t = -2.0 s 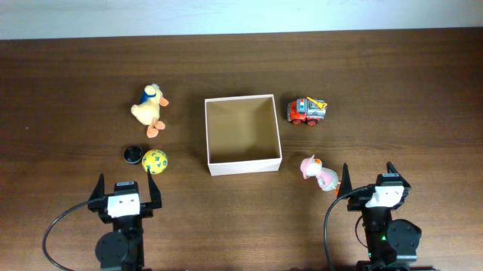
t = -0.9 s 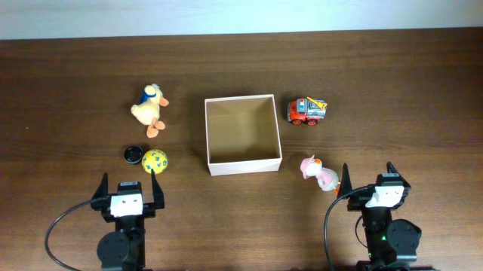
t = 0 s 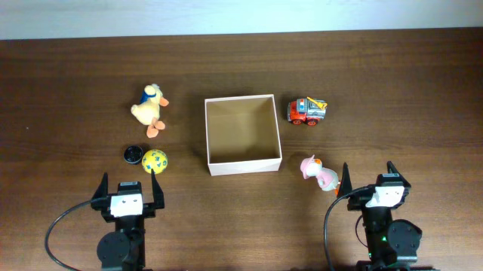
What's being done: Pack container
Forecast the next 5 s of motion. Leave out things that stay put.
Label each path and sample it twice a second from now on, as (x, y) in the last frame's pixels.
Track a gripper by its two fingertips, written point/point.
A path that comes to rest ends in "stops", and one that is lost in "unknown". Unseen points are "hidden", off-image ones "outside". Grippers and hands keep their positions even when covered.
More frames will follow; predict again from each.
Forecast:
robot's right gripper: (346, 164)/(387, 162) (357, 153)/(403, 149) (352, 109)/(397, 95) (350, 80)/(392, 63) (339, 87)/(368, 53) (311, 111)/(319, 77) (302, 114)/(307, 82) (301, 123)/(304, 93) (298, 127)/(306, 100) (299, 136)/(310, 112) (297, 129)/(313, 109)

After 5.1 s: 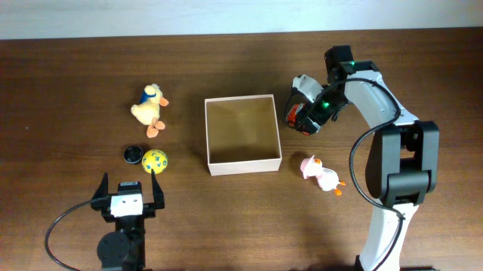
red toy truck: (305, 120) (304, 118) (303, 117) (303, 115) (306, 108) (298, 92) (273, 82) (251, 103) (251, 109) (254, 111) (257, 112)
robot's right gripper: (296, 128)/(313, 108) (296, 128)/(313, 109) (297, 127)/(310, 113) (299, 126)/(310, 114) (302, 122)/(313, 109) (303, 97)/(315, 84) (263, 102)/(272, 83) (249, 119)/(251, 96) (251, 132)/(251, 111) (252, 125)/(252, 104) (259, 122)/(260, 101)

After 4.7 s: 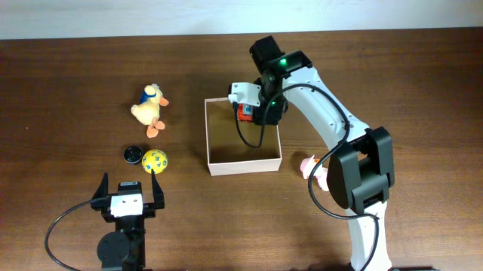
red toy truck: (257, 111) (257, 113) (257, 115) (255, 120) (254, 123) (254, 123) (255, 123) (255, 123) (257, 122) (260, 119) (261, 116)
robot's right gripper: (257, 123)/(258, 102) (259, 123)/(260, 101) (257, 127)/(258, 106) (257, 130)/(258, 103) (250, 126)/(251, 97) (240, 125)/(240, 111) (231, 128)/(231, 125) (231, 127)/(231, 125) (238, 130)/(238, 128) (246, 123)/(246, 122) (247, 124)/(247, 124)

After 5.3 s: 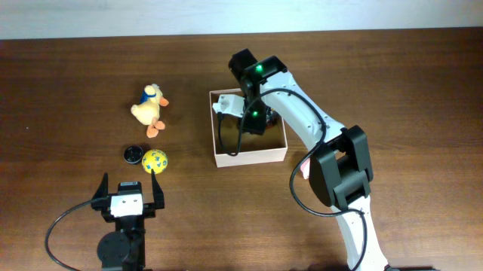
robot's right gripper: (246, 131)/(246, 131) (253, 131)/(253, 131) (251, 125)/(251, 125) (254, 123)/(254, 123) (246, 124)/(248, 121) (262, 95)/(285, 71) (335, 76)/(374, 62) (332, 132)/(367, 121) (315, 160)/(343, 146) (314, 176)/(338, 160) (312, 181)/(334, 167)

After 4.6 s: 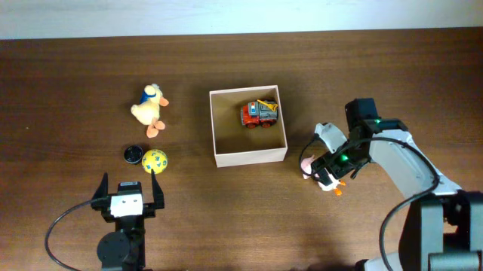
pink and white toy duck: (321, 175) (322, 174) (315, 167) (296, 149) (276, 131) (265, 121) (264, 126) (268, 136) (267, 137) (266, 137) hidden
robot's right gripper: (313, 177)/(338, 160) (315, 177)/(329, 169) (319, 164)/(324, 162) (303, 128)/(304, 128) (251, 127)/(252, 126) (265, 116)/(267, 115) (264, 129)/(270, 126) (262, 135)/(278, 128) (261, 131)/(266, 129) (240, 140)/(241, 140) (254, 144)/(254, 144)

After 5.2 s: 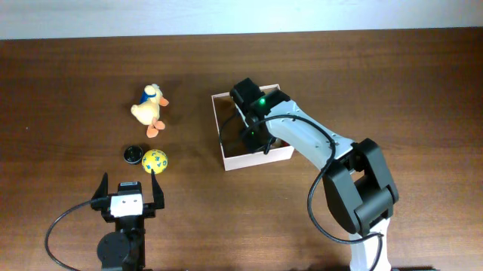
robot's right gripper: (260, 141)/(260, 141) (264, 140)/(264, 140) (262, 132)/(264, 131) (278, 111)/(281, 110) (313, 111)/(313, 111) (308, 128)/(308, 128) (304, 135)/(304, 135) (297, 141)/(297, 141) (289, 144)/(289, 144) (294, 141)/(297, 141) (324, 131)/(358, 134)

